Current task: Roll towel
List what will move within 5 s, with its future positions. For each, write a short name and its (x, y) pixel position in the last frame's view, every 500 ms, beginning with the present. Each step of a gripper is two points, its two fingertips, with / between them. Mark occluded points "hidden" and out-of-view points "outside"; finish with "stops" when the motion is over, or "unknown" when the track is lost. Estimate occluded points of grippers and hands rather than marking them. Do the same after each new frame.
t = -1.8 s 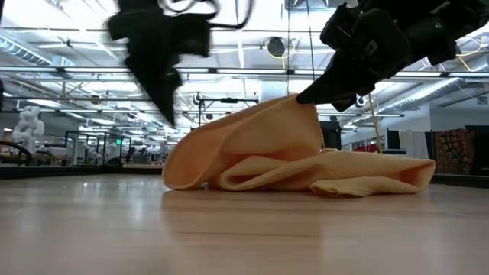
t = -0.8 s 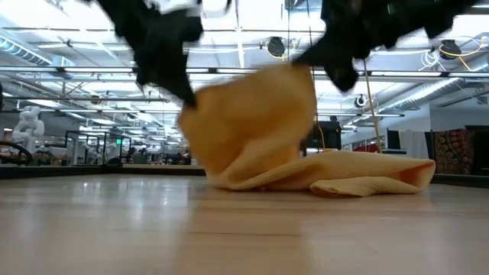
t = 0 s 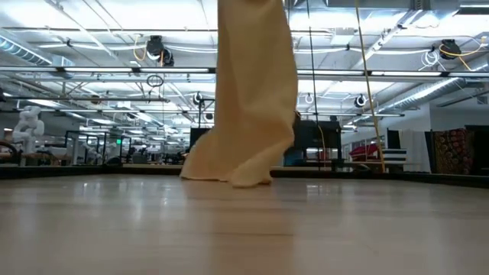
orange waffle towel: (249, 84) (235, 70) (237, 76) (244, 78) (249, 79) (250, 77) (267, 86) (281, 92) (296, 99) (315, 108) (325, 115)

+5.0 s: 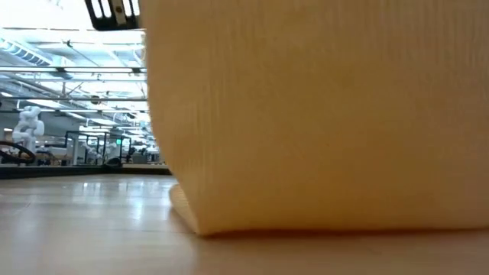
orange waffle towel: (325, 115) (323, 122) (322, 126) (320, 128) (319, 128) (304, 120) (281, 110) (268, 106) (265, 108) (266, 107) (271, 105)
robot's left gripper: outside (178, 82)/(192, 63) (209, 171)/(213, 169) (186, 145)/(194, 143) (188, 171)/(201, 166) (203, 168)/(204, 168) (219, 114)/(219, 114) (210, 122)/(220, 117) (219, 135)/(230, 128) (241, 128)/(250, 122) (266, 139)/(279, 131)
robot's right gripper: outside outside outside outside outside outside (384, 1)/(384, 1) (372, 2)/(372, 2) (370, 1)/(370, 1) outside outside

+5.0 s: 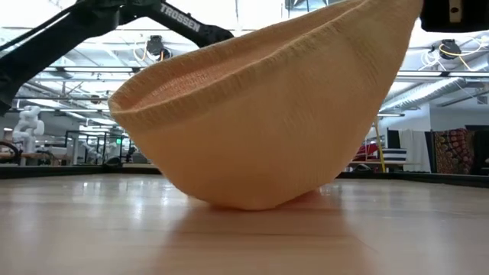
orange waffle towel: (271, 105) (276, 103) (279, 102) (283, 102) (287, 101) (286, 101) (302, 110) (354, 132) (379, 139) (383, 141) (390, 147)
robot's left gripper: (266, 139)/(279, 131) (278, 152)/(294, 143) (280, 162)/(302, 150) (280, 136)/(296, 126) (312, 120)/(308, 112) (322, 154)/(308, 158) (323, 170)/(317, 173) (361, 122)/(361, 123) (316, 119)/(319, 118) (272, 142)/(283, 131) (249, 81)/(261, 56)

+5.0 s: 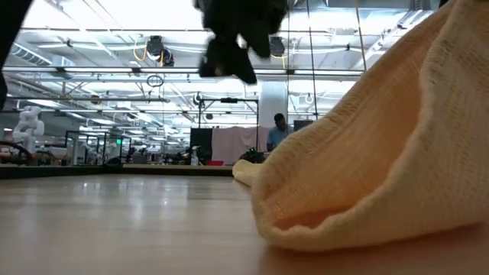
orange waffle towel: (390, 147) (390, 145) (390, 144) (390, 146) (388, 146) (345, 125) (276, 94) (250, 81) (236, 84) (231, 95) (301, 115)
robot's left gripper: (249, 81)/(261, 56) (186, 31)/outside (257, 50)/outside (256, 187)/(305, 122) (287, 215)/(291, 212) (219, 28)/(219, 27) outside outside outside outside outside
robot's right gripper: outside (471, 4)/(471, 4) outside (459, 14)/(459, 14) (451, 22)/(451, 22) (393, 21)/(393, 21) outside outside outside outside outside

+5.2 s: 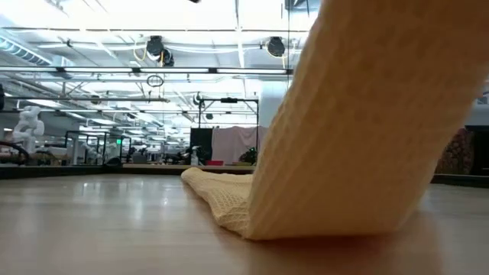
orange waffle towel: (348, 124) (342, 121) (311, 113) (289, 107) (275, 105) (265, 103) (256, 103) (244, 100) (245, 100) (248, 100) (249, 100)
robot's left gripper: (201, 3)/outside (239, 103)/(247, 94) (226, 163)/(236, 160) (224, 170)/(230, 170) (221, 179)/(223, 179) (226, 145)/(226, 145) (195, 139)/(195, 138) (210, 151)/(211, 149) (218, 139)/(224, 128) (218, 171)/(229, 168) (223, 176)/(232, 173)

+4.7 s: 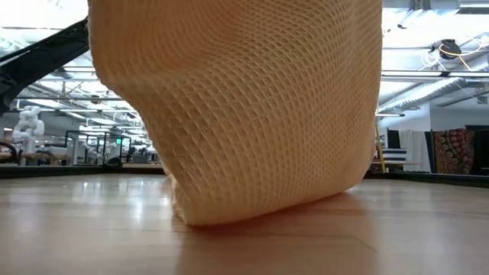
robot's left gripper: (219, 175)/(229, 172) (222, 176)/(229, 173) (224, 175)/(225, 175) (213, 177)/(223, 175) (215, 170)/(226, 165) (223, 165)/(233, 160) (228, 162)/(234, 158) (231, 168)/(233, 167) (237, 145)/(237, 145) (252, 147)/(251, 141) (241, 164)/(241, 161)

